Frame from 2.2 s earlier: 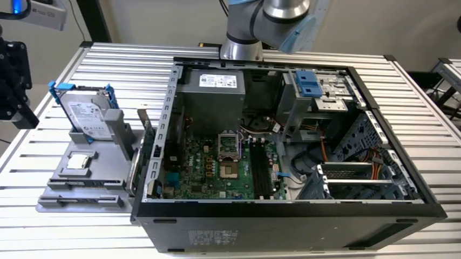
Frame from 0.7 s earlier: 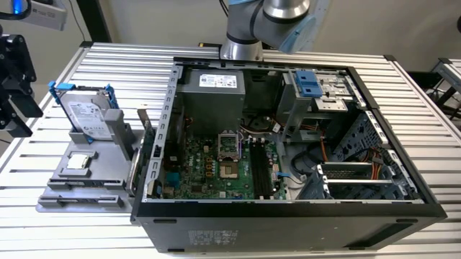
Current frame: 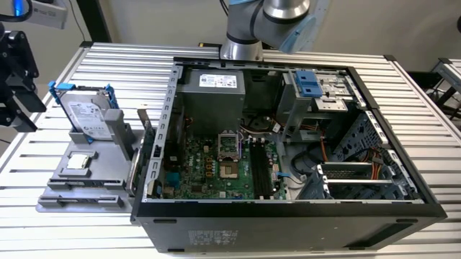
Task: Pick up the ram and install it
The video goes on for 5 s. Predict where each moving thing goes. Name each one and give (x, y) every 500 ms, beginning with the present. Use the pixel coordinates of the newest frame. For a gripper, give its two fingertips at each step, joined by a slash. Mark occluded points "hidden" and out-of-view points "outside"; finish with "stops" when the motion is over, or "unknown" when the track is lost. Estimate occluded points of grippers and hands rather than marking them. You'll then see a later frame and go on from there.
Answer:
gripper: (40, 98)/(16, 147) (44, 98)/(17, 147) (44, 99)/(17, 148) (47, 102)/(21, 151) (50, 106)/(25, 154) (50, 106)/(25, 155) (51, 107)/(26, 155) (52, 108)/(28, 157) (54, 110)/(30, 158) (55, 113)/(32, 160) (56, 114)/(33, 162)

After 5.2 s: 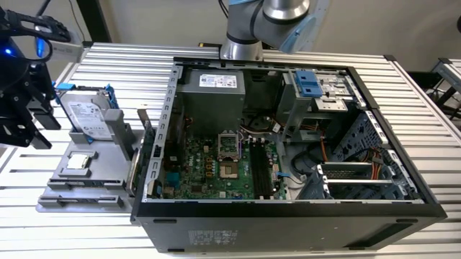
gripper: (57, 115)/(34, 163) (58, 117)/(36, 164) (60, 120)/(39, 167) (63, 123)/(42, 170) (64, 129)/(44, 176) (66, 133)/(46, 180) (67, 138)/(48, 185) (67, 144)/(48, 191) (67, 148)/(48, 195) (68, 152)/(50, 199) (70, 156)/(52, 203)

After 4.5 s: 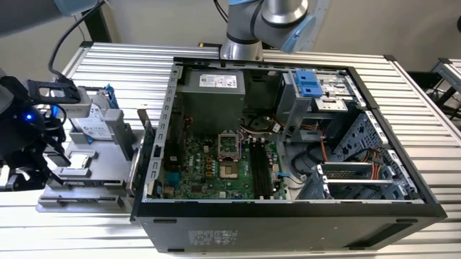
gripper: (68, 152)/(50, 199) (70, 156)/(52, 203) (71, 160)/(54, 206) (73, 163)/(56, 209) (74, 166)/(58, 212) (76, 169)/(60, 215) (78, 172)/(63, 217) (80, 175)/(65, 219) (82, 177)/(67, 221) stops

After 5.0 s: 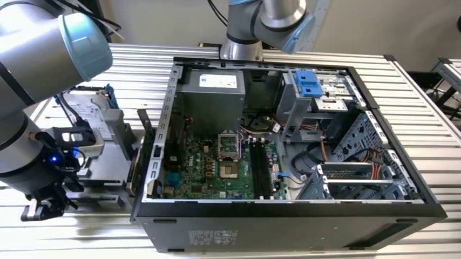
gripper: (82, 180)/(68, 224) (82, 180)/(68, 224) (82, 180)/(68, 224) (82, 180)/(68, 224) (82, 180)/(68, 224) (78, 203)/(78, 203) (78, 203)/(78, 203) (78, 203)/(78, 203) (78, 203)/(78, 203) (76, 201)/(76, 201) (74, 200)/(74, 200)

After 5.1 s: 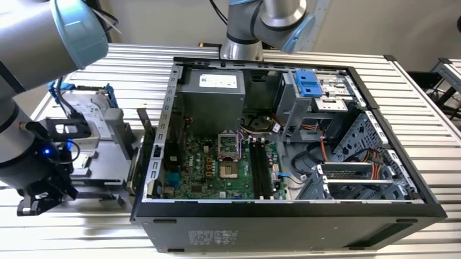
RAM stick: (74, 195) (71, 193) (67, 190) (66, 188) (64, 187) (61, 184) (59, 182) (57, 179) (54, 175) (51, 172) (49, 168)
gripper: (74, 200)/(74, 200) (72, 198)/(72, 198) (69, 195)/(69, 195) (67, 193)/(67, 193) (65, 191)/(65, 191) (62, 188)/(62, 188) (59, 186)/(59, 186) (57, 183)/(57, 183) (53, 180)/(53, 180) (50, 177)/(50, 177) (47, 174)/(47, 174)

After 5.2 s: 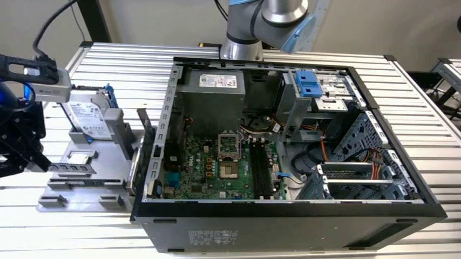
RAM stick: (48, 167) (44, 161) (41, 153) (40, 144) (38, 135) (37, 126) (36, 117) (35, 109) (34, 102) (33, 99) (33, 98)
gripper: (46, 173)/(46, 173) (43, 167)/(43, 167) (41, 160)/(41, 160) (40, 151)/(40, 151) (39, 142)/(39, 142) (39, 132)/(39, 132) (38, 123)/(38, 123) (37, 115)/(37, 115) (36, 108)/(36, 108) (34, 104)/(34, 104) (34, 104)/(34, 104)

